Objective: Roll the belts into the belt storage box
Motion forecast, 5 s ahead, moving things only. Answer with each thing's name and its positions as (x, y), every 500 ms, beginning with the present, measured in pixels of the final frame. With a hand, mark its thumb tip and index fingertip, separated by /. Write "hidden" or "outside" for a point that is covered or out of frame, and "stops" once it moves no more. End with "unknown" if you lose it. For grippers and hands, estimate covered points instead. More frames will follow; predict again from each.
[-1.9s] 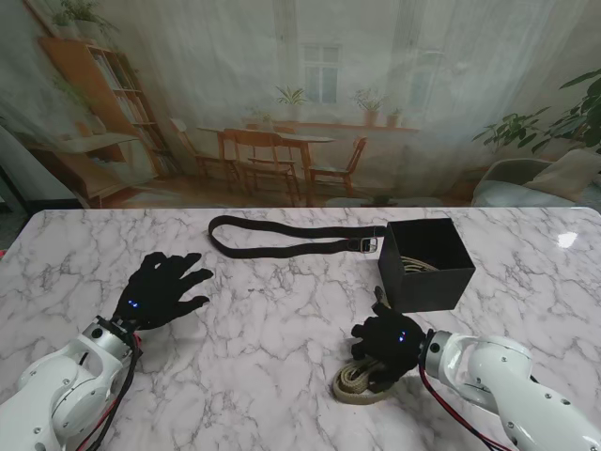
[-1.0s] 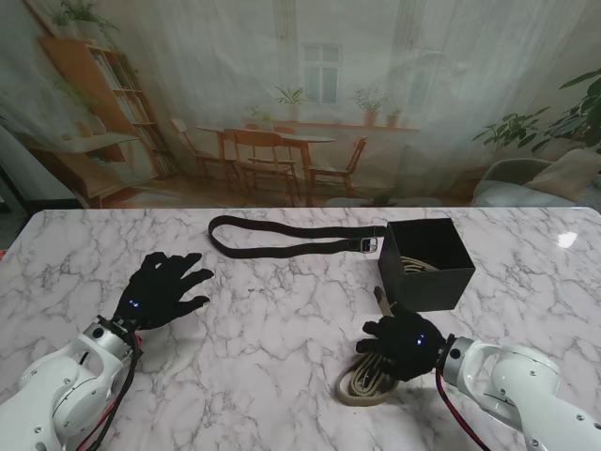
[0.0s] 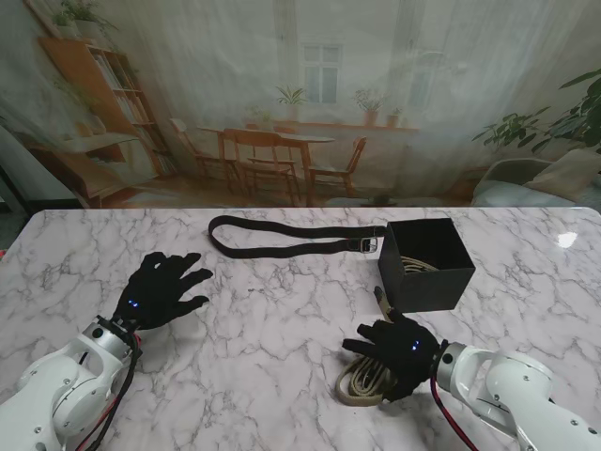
beige woven belt: (370, 370) (368, 365) (367, 367) (367, 368) (368, 370) (370, 371) (370, 371) (372, 371) (378, 375) (375, 385) (376, 382)
right robot hand: (385, 399)/(344, 344) (387, 383)/(351, 350) (377, 386)/(357, 357) (375, 387)/(364, 353) (379, 370)/(380, 337) (384, 353)/(395, 322) (390, 342)/(397, 320) (395, 343)/(401, 321) (388, 342)/(385, 322) (373, 351)/(362, 345) (367, 349)/(360, 326)

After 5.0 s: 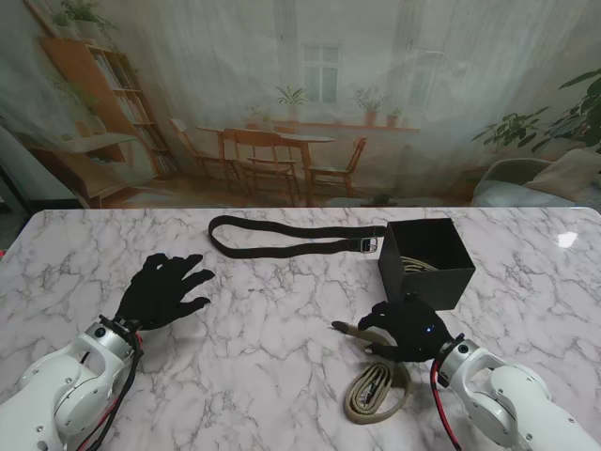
beige woven belt: (376, 382) (376, 382) (374, 383) (370, 382) (364, 379) (360, 378) (362, 377) (373, 378) (373, 377) stops
left robot hand: (209, 301)/(214, 274) (212, 302)/(216, 276) (248, 319)/(257, 292) (259, 325)/(271, 295) (262, 326)/(275, 293) (264, 328)/(278, 292) (262, 327)/(275, 291) stops
right robot hand: (367, 349)/(360, 326) (388, 403)/(359, 354) (384, 409)/(359, 371) (375, 405)/(353, 372) (365, 401)/(344, 370) (356, 396)/(336, 369) (351, 382)/(337, 374) (361, 383)/(355, 356) (429, 387)/(413, 362) (426, 395)/(413, 382) (417, 377)/(403, 363)

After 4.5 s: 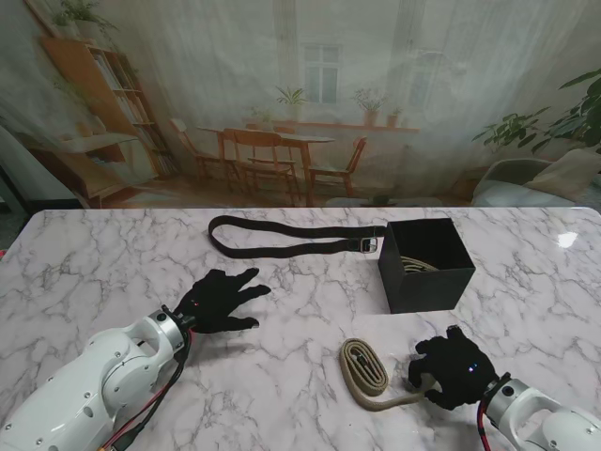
beige woven belt: (373, 377) (370, 374) (366, 370) (367, 371) (369, 371) (368, 370) (365, 368) (364, 366) (361, 367) stops
left robot hand: (258, 324)/(270, 290) (260, 325)/(272, 292) (262, 327)/(274, 294) (263, 327)/(275, 295) (262, 328)/(274, 296) (264, 329)/(276, 297) (269, 335)/(281, 306) (267, 332)/(279, 303) (266, 331)/(278, 302) stops
right robot hand: (426, 395)/(413, 382) (417, 376)/(402, 362) (407, 357)/(392, 342) (409, 356)/(408, 335) (427, 358)/(447, 342) (409, 359)/(426, 341) (396, 347)/(397, 328) (376, 335)/(377, 317) (356, 333)/(361, 313) (340, 338)/(350, 313) (343, 364)/(356, 325)

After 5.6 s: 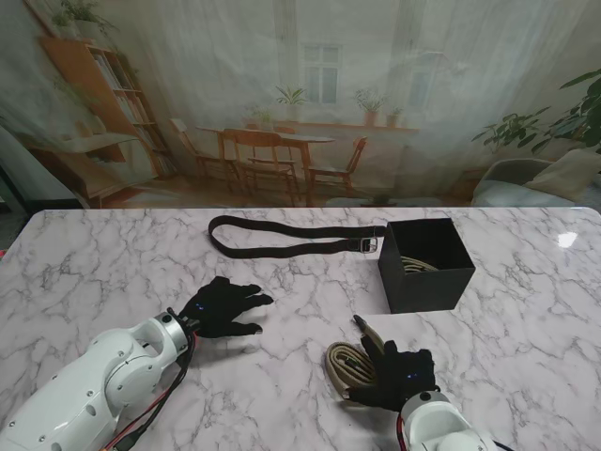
beige woven belt: (358, 367) (351, 363) (344, 358) (340, 358) (337, 363) (340, 361) (365, 324) (411, 256) (434, 231) (431, 241) (422, 249)
left robot hand: (262, 330)/(272, 301) (262, 330)/(273, 301) (263, 330)/(274, 301) (263, 330)/(274, 301) (264, 330)/(275, 301) (263, 329)/(275, 301) (257, 326)/(268, 295) (247, 320)/(254, 292) (243, 317)/(247, 292) stops
right robot hand: (346, 394)/(363, 339) (342, 389)/(343, 330) (339, 384)/(322, 321) (339, 382)/(316, 325) (340, 387)/(319, 335) (344, 379)/(329, 338) (367, 342)/(352, 303) (416, 272)/(398, 233) (441, 244)/(419, 209) (440, 251)/(414, 219) (433, 256)/(411, 221)

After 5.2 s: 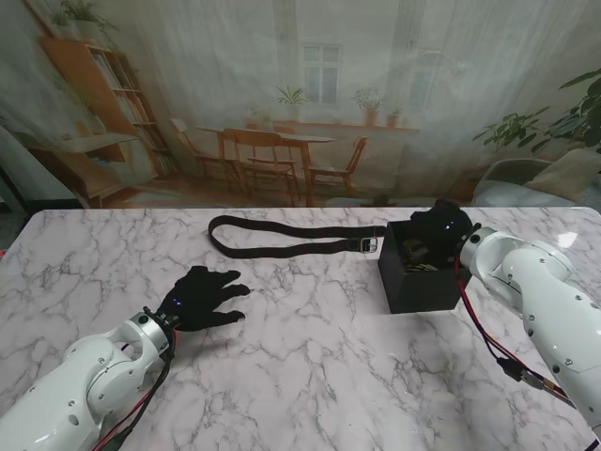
dark belt with silver buckle: (291, 238) (291, 238) (291, 238) (291, 238) (291, 238) (291, 238) (291, 238) (292, 238) (289, 243) (281, 256) (273, 269)
left robot hand: (244, 317)/(250, 291) (242, 316)/(247, 290) (240, 315)/(245, 290) (224, 296)/(228, 271) (212, 261)/(216, 231) (219, 272)/(227, 234) (223, 271)/(230, 240) (228, 269)/(232, 246) (225, 277)/(230, 259) (212, 299)/(220, 281) (199, 322)/(209, 303)
right robot hand: (430, 256)/(410, 221) (427, 257)/(415, 220) (425, 257)/(419, 220) (398, 288)/(398, 250) (387, 297)/(387, 260) (385, 301)/(387, 265) (386, 302)/(388, 266) (388, 304)/(390, 266) (388, 306)/(389, 269) (386, 309)/(386, 273) (384, 312)/(383, 277)

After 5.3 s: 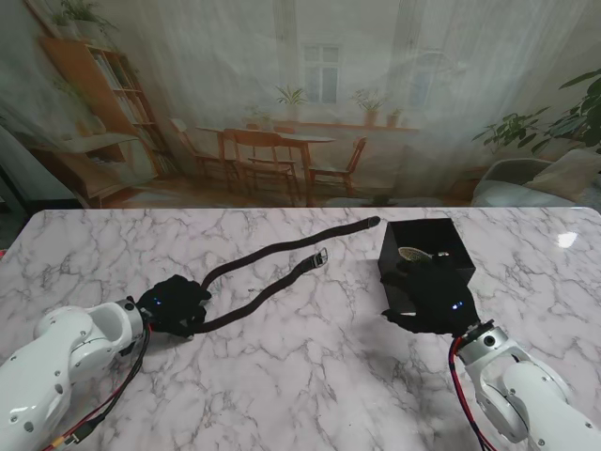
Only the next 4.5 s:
dark belt with silver buckle: (269, 276) (266, 283) (266, 287) (267, 290) (270, 295) (277, 302) (279, 304) (282, 306) (286, 308) (292, 307)
left robot hand: (192, 335)/(204, 316) (198, 344)/(212, 327) (207, 352)/(220, 333) (209, 357)/(222, 339) (211, 361)/(223, 343) (213, 362)/(225, 343) (215, 361)/(230, 338) (221, 363)/(241, 330) (220, 362)/(253, 313) (227, 347)/(249, 321)
right robot hand: (383, 314)/(381, 279) (340, 339)/(326, 296) (308, 345)/(289, 303) (292, 343)/(273, 309) (286, 342)/(270, 318) (292, 345)/(280, 330) (297, 345)/(285, 332) (302, 342)/(294, 335) (313, 342)/(305, 344) (326, 342)/(318, 350)

